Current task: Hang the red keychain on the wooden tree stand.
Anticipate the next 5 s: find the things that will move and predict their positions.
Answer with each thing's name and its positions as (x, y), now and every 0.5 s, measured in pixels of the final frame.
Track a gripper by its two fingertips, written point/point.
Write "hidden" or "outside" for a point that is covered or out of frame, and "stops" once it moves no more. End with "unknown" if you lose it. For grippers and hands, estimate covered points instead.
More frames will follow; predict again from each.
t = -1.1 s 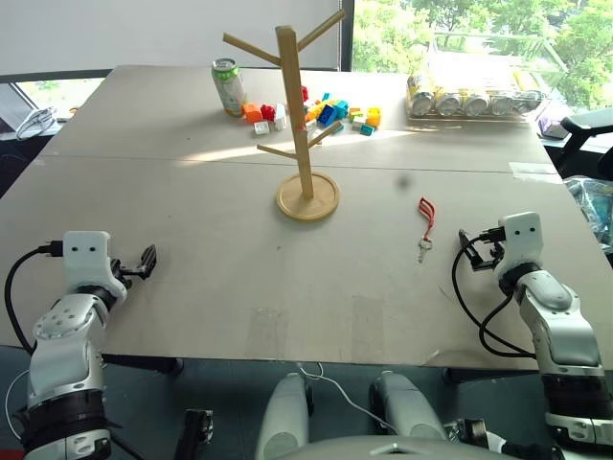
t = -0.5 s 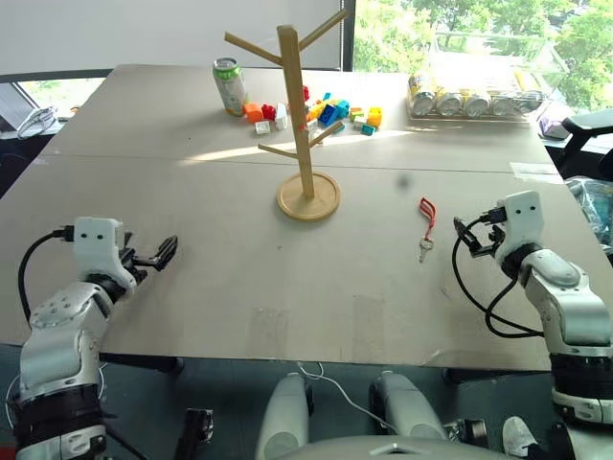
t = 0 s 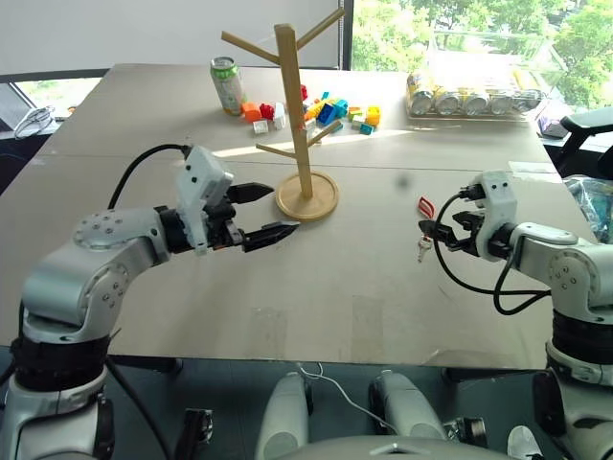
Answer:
red keychain with key: (425, 227) (425, 227) (425, 227) (424, 227) (417, 226) (374, 198) (327, 167) (309, 149) (309, 161) (305, 161) (298, 155)
left gripper: (300, 224)/(275, 189) (323, 222)/(302, 184) (325, 226)/(305, 188) (327, 225)/(306, 186) (329, 224)/(308, 185) (295, 200)/(268, 169) (257, 175)/(223, 154) (247, 168)/(211, 149) (251, 168)/(215, 147) stops
right gripper: (420, 223)/(454, 217) (414, 224)/(450, 222) (408, 223)/(441, 226) (424, 229)/(430, 227) (418, 227)/(422, 225) (375, 199)/(380, 195) (330, 167)/(335, 160) (317, 153)/(321, 147) (318, 159)/(322, 152) (319, 164)/(328, 150) (322, 172)/(339, 145)

